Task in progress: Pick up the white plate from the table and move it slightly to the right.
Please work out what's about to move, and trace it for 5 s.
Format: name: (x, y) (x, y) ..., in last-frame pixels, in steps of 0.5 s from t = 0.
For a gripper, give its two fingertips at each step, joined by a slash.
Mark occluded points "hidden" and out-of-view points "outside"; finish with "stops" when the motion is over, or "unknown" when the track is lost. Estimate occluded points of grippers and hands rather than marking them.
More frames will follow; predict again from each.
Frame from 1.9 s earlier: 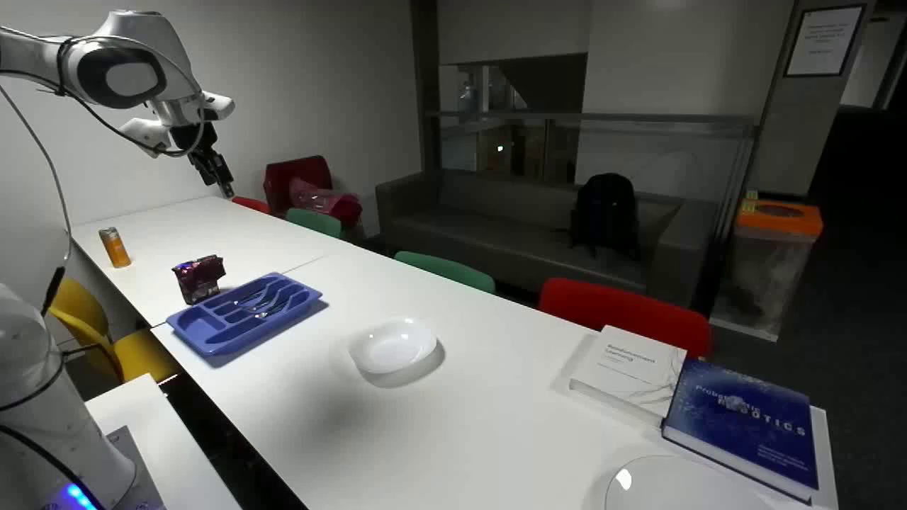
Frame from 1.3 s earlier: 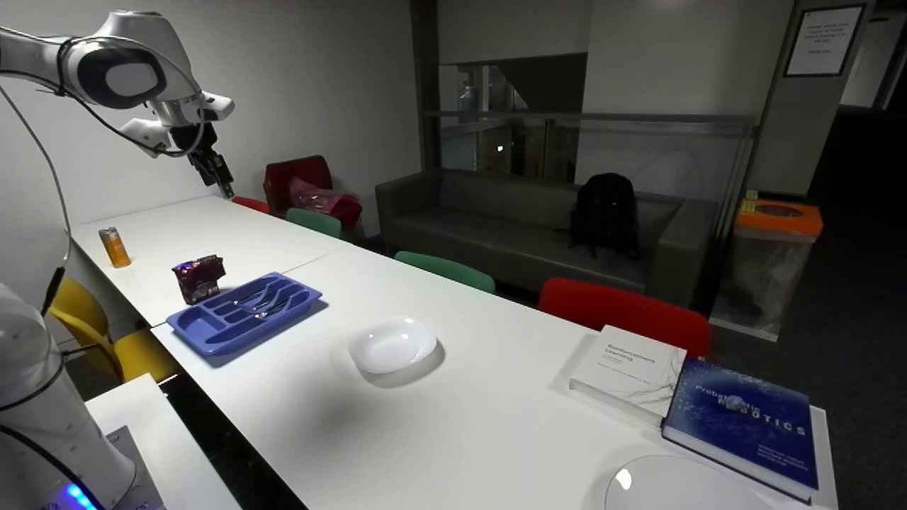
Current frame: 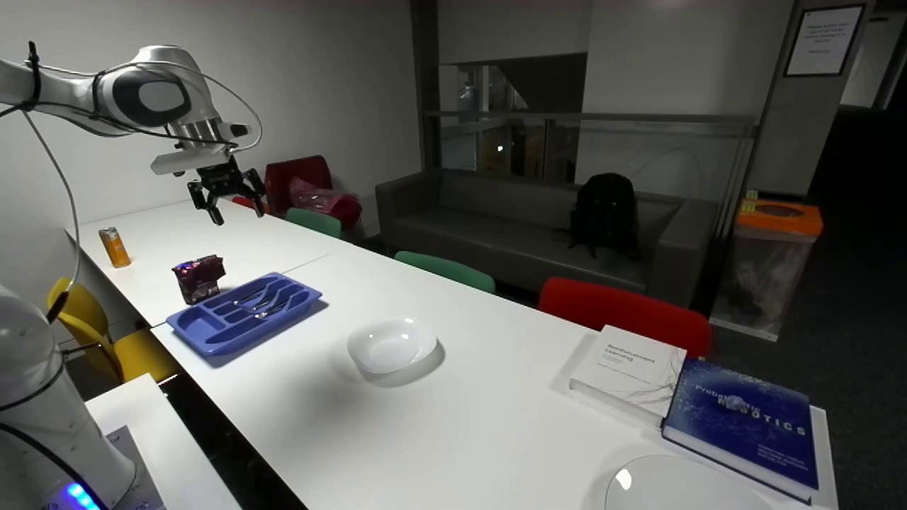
gripper: (262, 217)/(225, 225) (262, 219)/(221, 230) (262, 219)/(221, 228) (272, 222)/(233, 234) (295, 236)/(259, 250) (310, 256)/(276, 267) (309, 277)/(275, 286) (311, 281)/(278, 290) (317, 309)/(285, 317) (327, 324)/(295, 336) (329, 324)/(298, 338)

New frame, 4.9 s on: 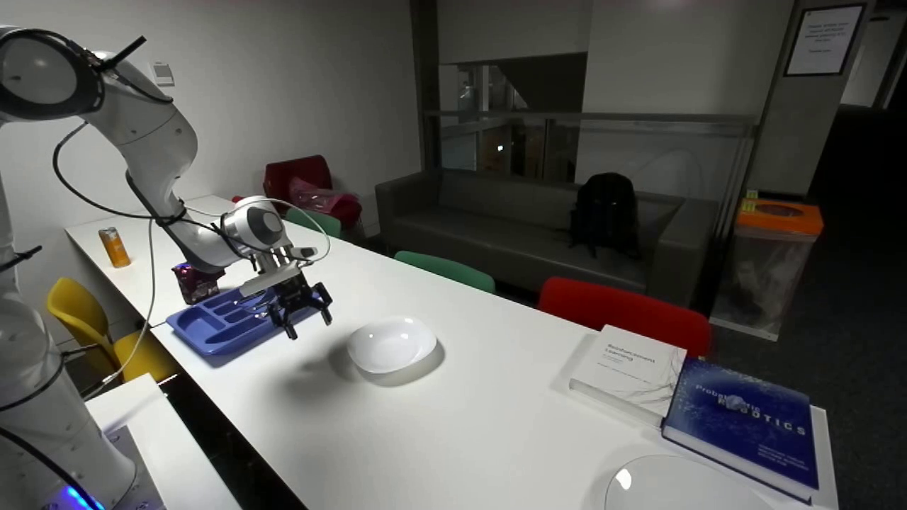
gripper: (329, 324)/(298, 338) (335, 320)/(306, 336) (344, 317)/(317, 335) (354, 324)/(328, 345) (363, 327)/(338, 345) (362, 328)/(338, 346) (363, 326)/(339, 345) (371, 320)/(349, 339) (377, 326)/(355, 345) (383, 328)/(361, 348) (387, 326)/(367, 348)

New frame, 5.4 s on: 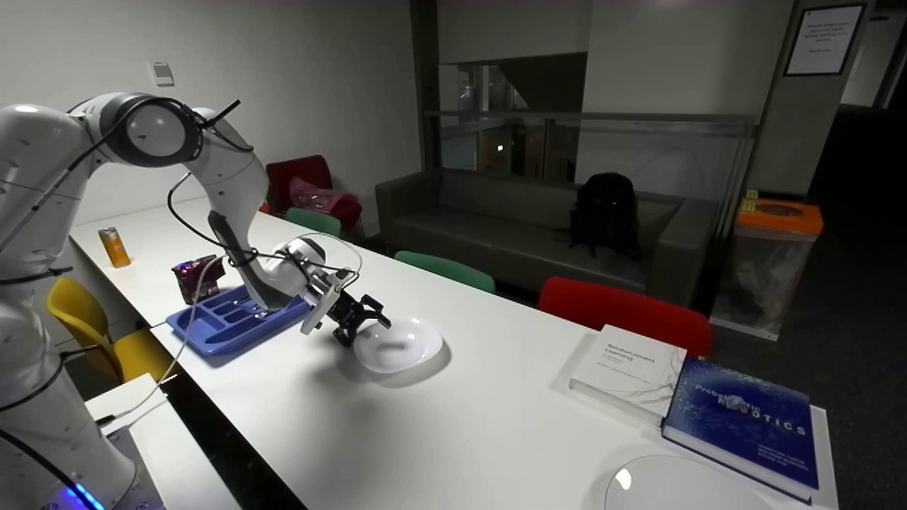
white plate: (398, 347) (409, 345) (415, 339) (418, 343) (419, 354) (416, 363) (408, 366) (383, 380) (368, 392) stops
gripper: (389, 327)/(370, 349) (388, 337)/(379, 348) (387, 345)/(385, 347) (388, 346)/(386, 348) (388, 360)/(386, 362) (386, 363)/(383, 365) (376, 362)/(374, 364) (351, 373)/(349, 375) (334, 386)/(332, 388) stops

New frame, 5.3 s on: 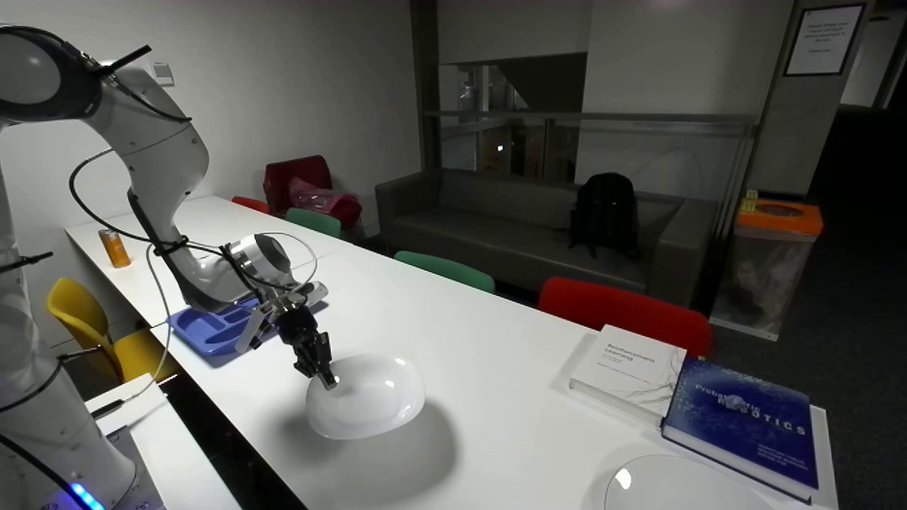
white plate: (366, 397) (367, 405) (376, 421) (391, 441) (404, 443) (424, 427) (431, 424) stops
gripper: (334, 387)/(333, 389) (334, 391)/(332, 393) (347, 404)/(345, 405) (362, 418)/(360, 419) (376, 417)/(374, 417) (396, 404)/(394, 405) (402, 403)/(401, 404) stops

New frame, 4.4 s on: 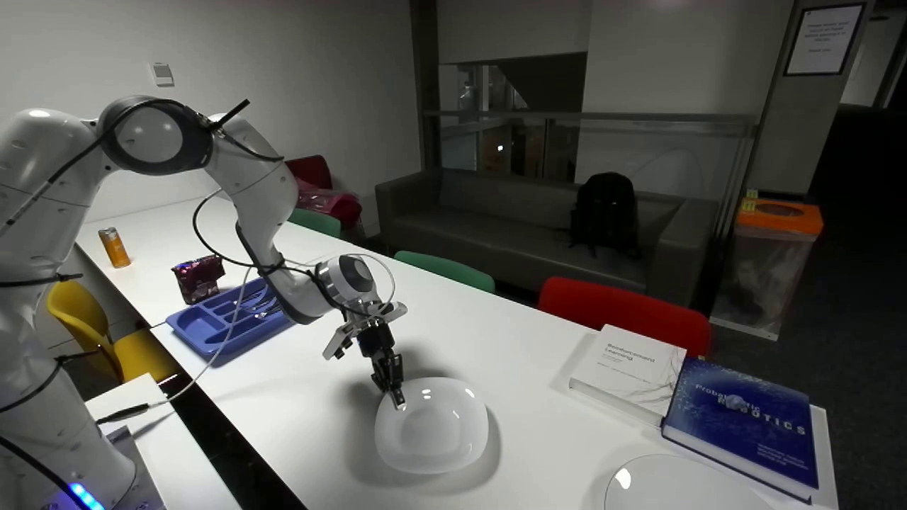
white plate: (431, 425) (433, 425) (434, 425) (435, 425) (437, 428) (443, 439) (446, 446) stops
gripper: (403, 407)/(402, 408) (406, 407)/(404, 408) (408, 405)/(404, 408) (414, 394)/(401, 404) (414, 410)/(398, 418) (400, 417)/(380, 424) (392, 409)/(369, 415) (378, 406)/(352, 411) (371, 414)/(342, 418) (371, 415)/(342, 418) unknown

